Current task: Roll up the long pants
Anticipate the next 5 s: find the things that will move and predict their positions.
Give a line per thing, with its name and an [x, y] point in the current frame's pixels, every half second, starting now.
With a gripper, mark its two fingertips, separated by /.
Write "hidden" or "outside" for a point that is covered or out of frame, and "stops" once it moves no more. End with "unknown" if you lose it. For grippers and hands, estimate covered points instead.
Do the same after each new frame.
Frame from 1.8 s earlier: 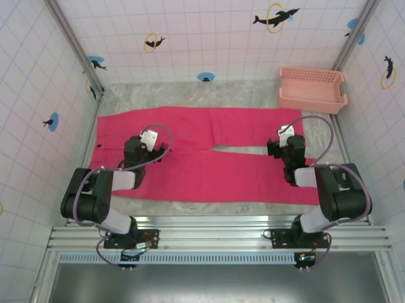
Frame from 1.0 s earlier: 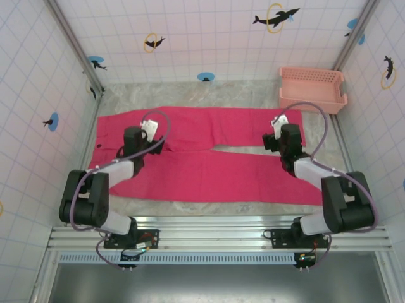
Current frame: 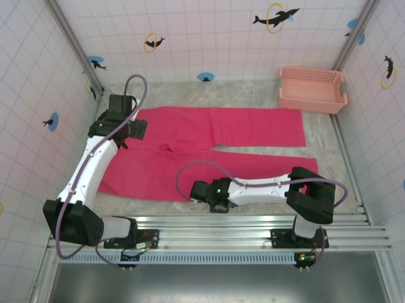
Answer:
pink long pants: [202, 155] [201, 152] [201, 151] [200, 151] [200, 150] [200, 148] [201, 143] [200, 137] [199, 134] stops
robot's left gripper: [115, 119]/[139, 126] [115, 121]/[139, 128] [120, 135]/[142, 143] [144, 149]/[161, 163] [153, 156]/[169, 171] [158, 160]/[171, 173] [159, 146]/[159, 146] [161, 110]/[161, 110] [163, 110]/[163, 110] [144, 103]/[157, 118] [139, 99]/[154, 113]
robot's right gripper: [219, 203]/[221, 185] [216, 194]/[216, 192] [212, 163]/[212, 162] [205, 147]/[205, 147] [209, 138]/[210, 138] [209, 134]/[210, 134] [215, 129]/[215, 129] [219, 112]/[219, 112] [217, 103]/[220, 102] [237, 109]/[248, 104] [248, 157]/[258, 153]

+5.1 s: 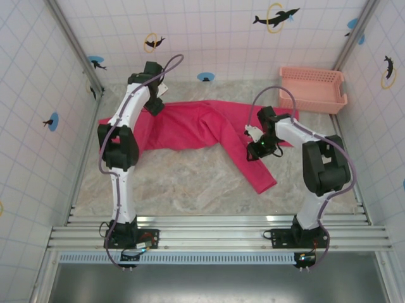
robot's left gripper: [138, 98]/[154, 112] [139, 101]/[154, 115] [139, 102]/[154, 116] [136, 103]/[152, 117] [131, 107]/[147, 121] [122, 122]/[140, 133] [140, 141]/[150, 150] [133, 155]/[140, 162] [135, 163]/[135, 163] [117, 135]/[117, 135] [112, 109]/[112, 110]
robot's right gripper: [248, 159]/[257, 156] [246, 160]/[247, 159] [257, 139]/[257, 139] [273, 96]/[274, 96] [259, 103]/[268, 101] [282, 116]/[295, 117] [259, 117]/[271, 117] [258, 120]/[270, 120] [260, 119]/[271, 119] [261, 124]/[272, 124] [266, 131]/[278, 132]

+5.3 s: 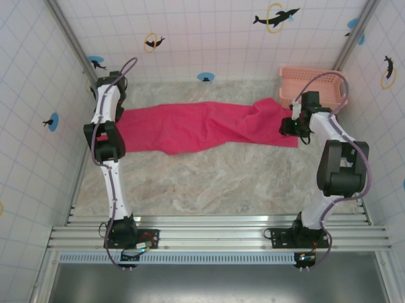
pink long pants: [196, 127] [196, 127] [195, 127] [194, 128] [194, 129] [193, 130] [192, 132] [192, 132] [208, 135] [205, 137] [193, 137]
robot's left gripper: [99, 117]/[110, 123] [112, 121]/[131, 130] [112, 124]/[131, 133] [107, 131]/[126, 140] [100, 134]/[120, 141] [96, 137]/[116, 143] [96, 137]/[116, 143] [96, 137]/[116, 143] [101, 138]/[120, 143] [117, 137]/[136, 142] [92, 142]/[113, 143]
robot's right gripper: [279, 131]/[292, 132] [285, 131]/[295, 137] [281, 125]/[289, 132] [288, 131]/[289, 131] [302, 122]/[303, 123] [304, 137]/[316, 144] [294, 136]/[303, 146] [285, 135]/[289, 140] [305, 136]/[306, 137] [312, 122]/[313, 123] [262, 90]/[264, 91]

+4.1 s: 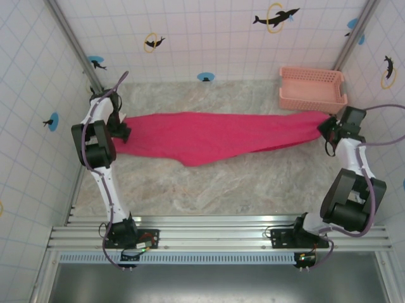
pink long pants: [213, 136] [202, 137] [190, 137] [179, 137] [173, 137] [172, 137] stops
robot's left gripper: [105, 138]/[125, 142] [114, 137]/[133, 142] [85, 147]/[106, 145] [91, 150]/[111, 145] [94, 149]/[113, 143] [97, 150]/[115, 143] [95, 146]/[114, 140] [156, 120]/[174, 130] [166, 131]/[182, 141] [176, 132]/[192, 139] [164, 133]/[181, 139]
robot's right gripper: [322, 127]/[323, 128] [304, 117]/[306, 118] [241, 89]/[243, 89] [168, 94]/[170, 94] [152, 115]/[153, 115] [125, 137]/[139, 136] [145, 113]/[159, 114] [199, 124]/[213, 128] [193, 137]/[207, 140] stops

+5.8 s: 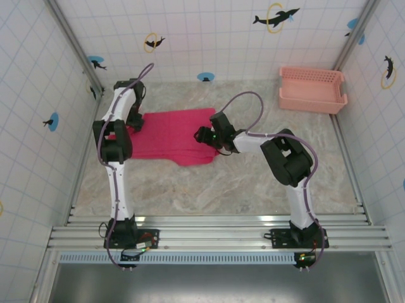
pink long pants: [164, 135] [166, 136] [174, 138] [174, 139] [174, 141] [177, 144] [187, 146] [196, 141] [203, 138] [210, 137] [212, 137]
robot's left gripper: [115, 124]/[134, 132] [92, 120]/[113, 127] [101, 119]/[123, 122] [142, 138]/[162, 136] [150, 142]/[169, 140] [162, 134]/[181, 134] [180, 126]/[199, 124] [198, 117]/[215, 114] [217, 113]/[231, 108] [226, 116]/[239, 112] [173, 88]/[193, 90]
robot's right gripper: [196, 136]/[209, 140] [198, 137]/[210, 141] [207, 141]/[222, 143] [224, 135]/[239, 135] [212, 142]/[220, 142] [219, 153]/[222, 154] [223, 169]/[226, 169] [204, 185]/[219, 185] [209, 175]/[224, 164] [232, 181]/[239, 162] [231, 189]/[235, 170]

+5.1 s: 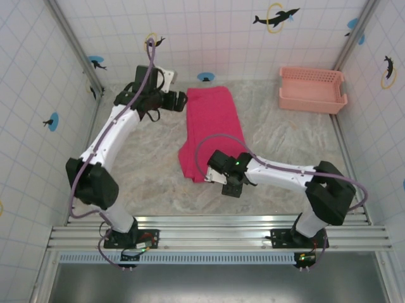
pink long pants: [213, 137] [213, 137] [213, 135] [209, 136] [204, 136] [201, 137] [200, 135] stops
robot's left gripper: [166, 95]/[187, 100] [161, 133]/[180, 141] [161, 140]/[179, 150] [161, 144]/[178, 156] [165, 145]/[181, 158] [172, 150]/[188, 160] stops
robot's right gripper: [230, 191]/[233, 173] [225, 186]/[226, 172] [221, 176]/[221, 176] [208, 178]/[208, 178] [199, 163]/[199, 163] [196, 163]/[197, 163] [196, 158]/[196, 158] [205, 154]/[212, 145] [209, 184]/[211, 172] [202, 173]/[202, 164] [201, 169]/[201, 167]

